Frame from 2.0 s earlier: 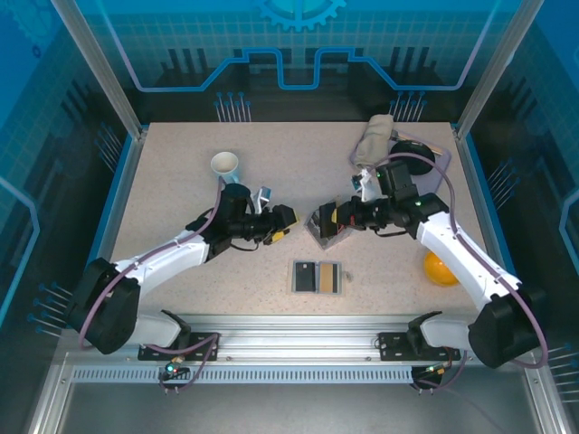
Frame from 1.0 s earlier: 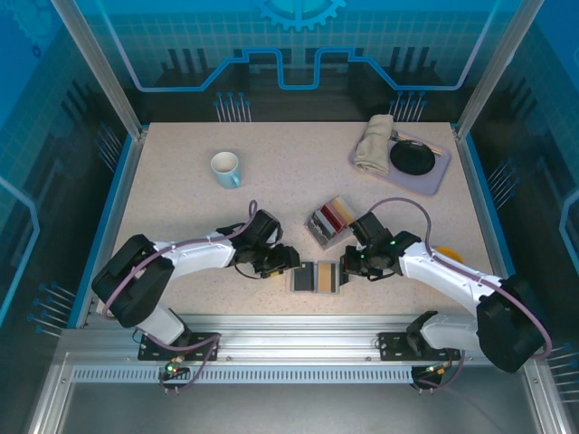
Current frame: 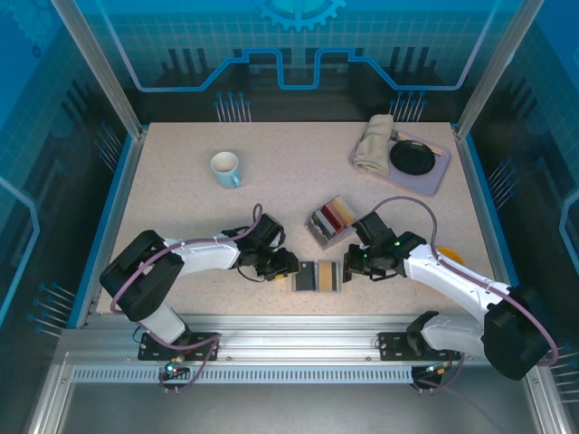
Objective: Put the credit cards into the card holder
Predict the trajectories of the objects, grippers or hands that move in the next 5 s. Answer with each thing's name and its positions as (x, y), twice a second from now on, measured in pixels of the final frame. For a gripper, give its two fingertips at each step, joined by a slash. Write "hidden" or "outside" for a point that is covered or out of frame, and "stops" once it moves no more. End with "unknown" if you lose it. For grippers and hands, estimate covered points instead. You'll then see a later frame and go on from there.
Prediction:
robot's right gripper: (351, 265)/(351, 265) (348, 263)/(349, 264) (344, 264)/(344, 264) (348, 264)/(348, 264) (349, 265)/(349, 265) (348, 265)/(349, 265) (347, 265)/(347, 265) (347, 266)/(347, 266) (339, 263)/(339, 263) (349, 262)/(349, 262) (347, 265)/(347, 265)

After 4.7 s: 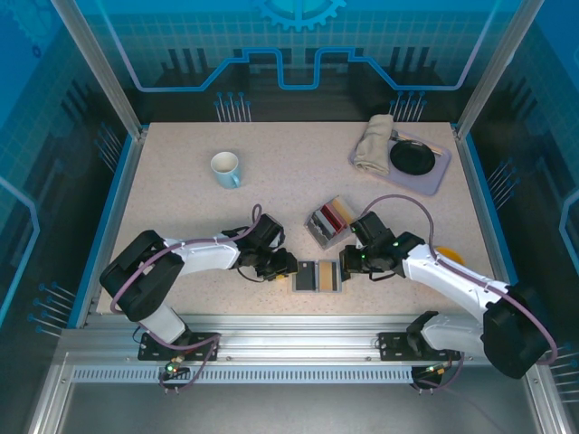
black credit card: (345, 266) (340, 267) (336, 268) (334, 263) (328, 258) (324, 260) (322, 265) (319, 271) (316, 272) (318, 273) (312, 275)
robot's right gripper: (348, 263)/(348, 263) (346, 265)/(346, 265) (340, 266)/(340, 266) (339, 261)/(340, 261) (333, 255)/(333, 255) (321, 260)/(322, 260) (327, 263)/(328, 263) (326, 269)/(326, 269) (320, 272)/(321, 272) (326, 273)/(326, 273) (319, 273)/(320, 273)

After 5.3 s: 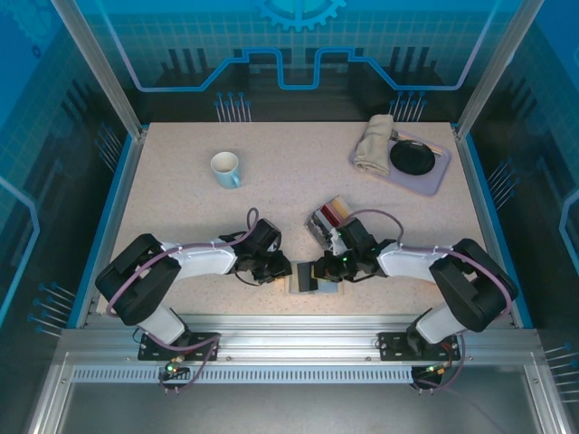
robot's left gripper: (285, 276)/(289, 274) (285, 276)/(289, 274) (285, 276)/(289, 274) (284, 276)/(289, 274) (284, 276)/(289, 274) (279, 273)/(285, 271) (283, 254)/(294, 250) (293, 239)/(306, 232) stops
robot's right gripper: (313, 275)/(315, 276) (311, 275)/(317, 276) (308, 277)/(311, 278) (318, 274)/(322, 274) (312, 279)/(315, 279) (317, 261)/(323, 261) (340, 201)/(359, 205) (325, 211)/(342, 215) (334, 210)/(352, 207) (336, 215)/(353, 209) (338, 216)/(354, 209)

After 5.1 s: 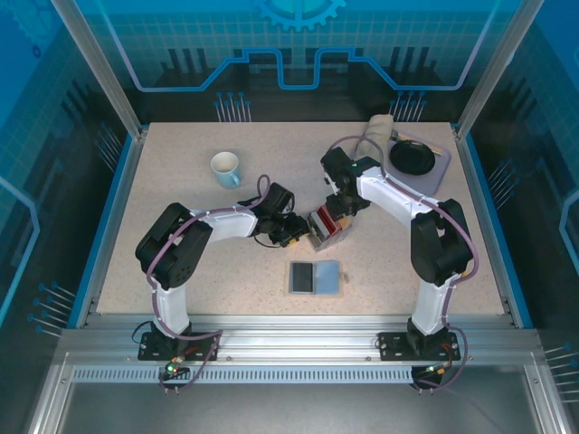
gold credit card with black stripe: (339, 215) (341, 214) (342, 213) (342, 212) (339, 209) (329, 206) (320, 205) (316, 212) (308, 240) (306, 270) (309, 275)
robot's left gripper: (297, 239)/(306, 234) (298, 239)/(306, 234) (298, 239)/(306, 234) (297, 241)/(306, 235) (291, 232)/(303, 224) (303, 213)/(311, 202) (312, 206)/(314, 201) (314, 206)/(314, 206) (301, 247)/(301, 247) (302, 267)/(302, 267) (306, 272)/(306, 272)
robot's right gripper: (339, 215)/(354, 207) (340, 213)/(351, 207) (342, 212)/(347, 209) (345, 208)/(346, 207) (341, 204)/(342, 204) (335, 206)/(335, 206) (330, 205)/(330, 205) (332, 209)/(334, 211) (330, 253)/(350, 258) (332, 273)/(353, 274) (335, 275)/(349, 276)

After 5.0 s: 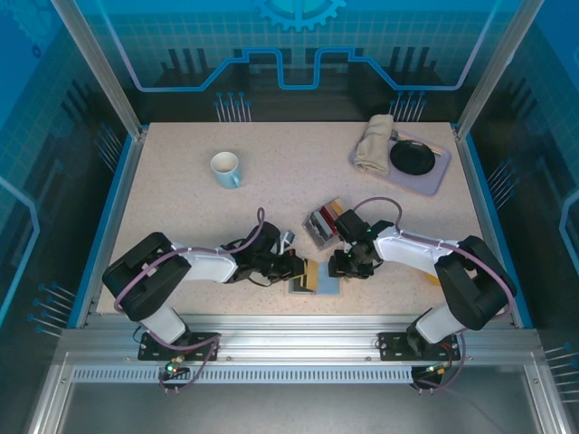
gold credit card with black stripe: (309, 275) (314, 277) (311, 276) (316, 276) (316, 277) (319, 279) (323, 280) stops
robot's left gripper: (306, 272)/(306, 272) (309, 275)/(310, 274) (307, 274)/(308, 273) (311, 275)/(312, 275) (314, 277)/(314, 277) (318, 278)/(319, 278) stops

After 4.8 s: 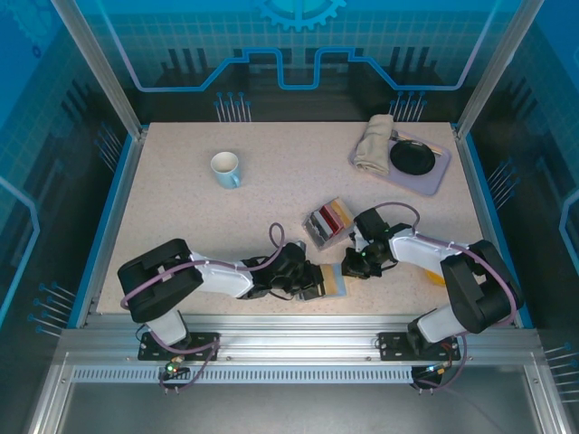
robot's left gripper: (318, 280)/(321, 279) (321, 279)/(322, 279) (322, 280)/(325, 278) (319, 280)/(321, 279) (322, 280)/(327, 279) (303, 275)/(318, 271) (279, 283)/(296, 276) (285, 284)/(298, 278) (296, 277)/(302, 275) (325, 271)/(331, 269) (336, 281)/(344, 279)
robot's right gripper: (345, 275)/(347, 275) (344, 275)/(347, 275) (344, 275)/(347, 276) (344, 275)/(347, 276) (344, 275)/(348, 276) (354, 275)/(365, 276) (361, 275)/(364, 276) (359, 277)/(360, 277) (359, 277)/(360, 278) (358, 277)/(360, 277) (360, 273)/(366, 274)

